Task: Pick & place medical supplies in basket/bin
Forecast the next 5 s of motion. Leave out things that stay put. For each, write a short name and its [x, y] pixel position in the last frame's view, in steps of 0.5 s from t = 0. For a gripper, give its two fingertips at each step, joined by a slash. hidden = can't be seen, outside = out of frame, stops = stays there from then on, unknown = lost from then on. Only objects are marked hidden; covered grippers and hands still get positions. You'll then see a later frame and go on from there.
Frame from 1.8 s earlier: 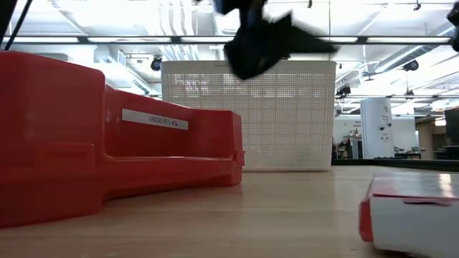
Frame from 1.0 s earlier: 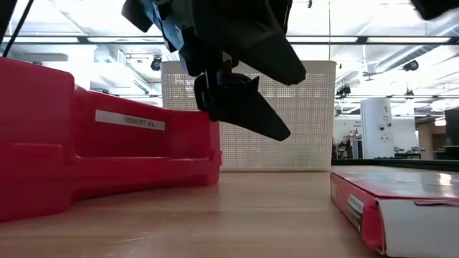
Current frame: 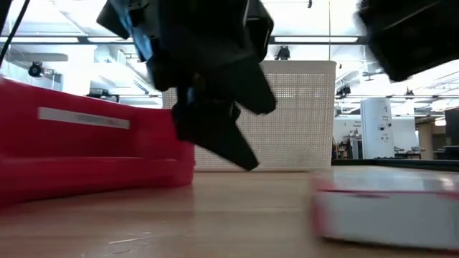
red and white medicine box: [396, 205] [379, 203] [362, 201] [356, 201] [343, 194] [300, 155] [274, 138] [255, 139] [268, 141] [337, 158] [360, 204]
red first aid kit case: [54, 141] [49, 141] [44, 141] stops
robot's left gripper: [257, 169]/[277, 123] [253, 172]/[279, 124] [248, 180]/[273, 142] [260, 172]/[291, 125] [256, 206]/[289, 169] [249, 206]/[278, 172] [210, 189]/[228, 155] [206, 188]/[221, 153] [227, 176]/[248, 136] [216, 188]/[233, 157] [252, 163]/[278, 120]
robot's right gripper: outside outside [447, 121]/outside [362, 157]/[413, 201] [300, 154]/[342, 188] [252, 60]/[288, 111] [230, 4]/[261, 66] [256, 3]/[291, 66] [279, 14]/[311, 75] [240, 57]/[285, 120] [425, 40]/[458, 105]

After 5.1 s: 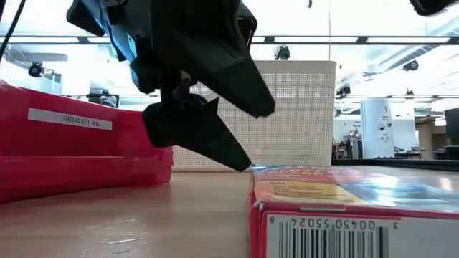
red and white medicine box: [360, 214] [360, 214] [288, 207] [184, 157] [218, 152] [288, 212] [289, 212] [287, 213] [247, 205] [190, 154] [263, 172]
red first aid kit case: [42, 141] [42, 141] [41, 141] [39, 141] [37, 142] [36, 142] [35, 142] [32, 142] [28, 142] [25, 142] [24, 142]
robot's left gripper: [253, 161]/[279, 115] [243, 186]/[272, 139] [243, 216]/[278, 171] [223, 189]/[250, 130] [179, 160]/[190, 104] [168, 149]/[175, 99] [178, 195]/[207, 142] [162, 224]/[189, 181] [143, 237]/[164, 203] [142, 233]/[159, 200] [139, 210]/[153, 165]
robot's right gripper: outside [380, 150]/[430, 193] [348, 162]/[395, 218] [235, 0]/[274, 87] outside/[210, 70] [239, 57]/[277, 107] [309, 131]/[351, 183] [316, 156]/[354, 203] [250, 170]/[301, 226] [175, 16]/[220, 101] outside/[194, 74]

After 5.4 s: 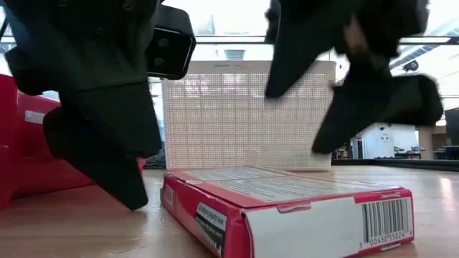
red and white medicine box: [278, 210] [278, 210] [251, 204] [224, 146] [222, 130] [237, 141] [251, 152] [328, 154] [335, 32] hidden hidden
red first aid kit case: [24, 142] [24, 142] [24, 142] [24, 142] [24, 142] [24, 142] [24, 142] [33, 141] stops
robot's left gripper: [144, 207]/[158, 163] [154, 234]/[174, 194] [144, 245]/[160, 214] [152, 241]/[169, 210] [164, 232]/[185, 198] [183, 222]/[212, 184] [173, 229]/[194, 197] [189, 189]/[214, 159] [223, 52]/[246, 9] outside outside
robot's right gripper: [272, 107]/[312, 153] [277, 167]/[318, 213] [242, 112]/[281, 176] [185, 45]/[223, 111] [203, 54]/[246, 119] [216, 51]/[259, 111] [183, 104]/[240, 171] [261, 148]/[267, 155] [325, 40]/[327, 43] outside [283, 48]/[289, 52]

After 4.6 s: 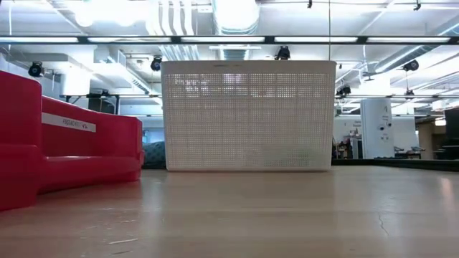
red first aid kit case: [34, 140] [34, 140] [34, 140] [39, 140] [62, 138] [90, 127] [135, 76] [188, 28] [255, 17] [255, 79] [246, 124]
white perforated basket: [248, 116] [248, 116] [248, 116] [248, 116] [248, 116] [248, 116] [248, 116] [248, 116] [248, 116] [245, 116] [239, 115]
robot's left gripper: outside outside [105, 54]/[118, 36] outside outside outside/[1, 138] [6, 150]/[25, 128] [72, 23]/outside outside outside [63, 27]/outside
robot's right gripper: outside [278, 57]/[287, 62] [253, 10]/[268, 28] [217, 54]/[245, 82] [152, 123]/[187, 157] [160, 156]/[191, 181] [193, 179]/[198, 182] [222, 54]/[226, 58] [286, 9]/[289, 11] [282, 98]/[290, 101] [255, 30]/[271, 40]

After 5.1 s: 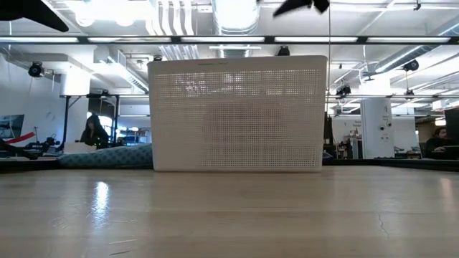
white soft package with blue logos: hidden hidden hidden hidden hidden [15, 170] [32, 171] [48, 172] [61, 176] [61, 176] [58, 163]
robot's left gripper: [63, 26]/outside [11, 42]/[17, 10] outside outside outside outside outside outside outside/[13, 114] outside [22, 203]/[48, 152]
robot's right gripper: [257, 10]/[272, 22] outside/[271, 21] [256, 39]/[273, 74] [239, 49]/[258, 86] [237, 48]/[258, 86] [235, 39]/[258, 79] [221, 9]/[251, 59] [233, 36]/[271, 86] [118, 131]/[161, 189] [113, 172]/[158, 215] [86, 137]/[130, 180]

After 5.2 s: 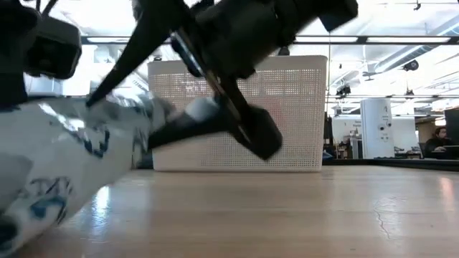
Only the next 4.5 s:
white soft package with blue logos: [57, 158] [78, 99] [164, 0] [276, 75] hidden hidden hidden hidden hidden hidden
robot's left gripper: [29, 178]/[48, 134] [39, 126]/[54, 75] outside outside outside outside outside outside [121, 12]/outside [115, 64]/[105, 36]
robot's right gripper: [93, 105]/[133, 147] [120, 33]/[126, 42] outside [281, 39]/[284, 42] [257, 11]/[272, 23] outside outside outside outside outside

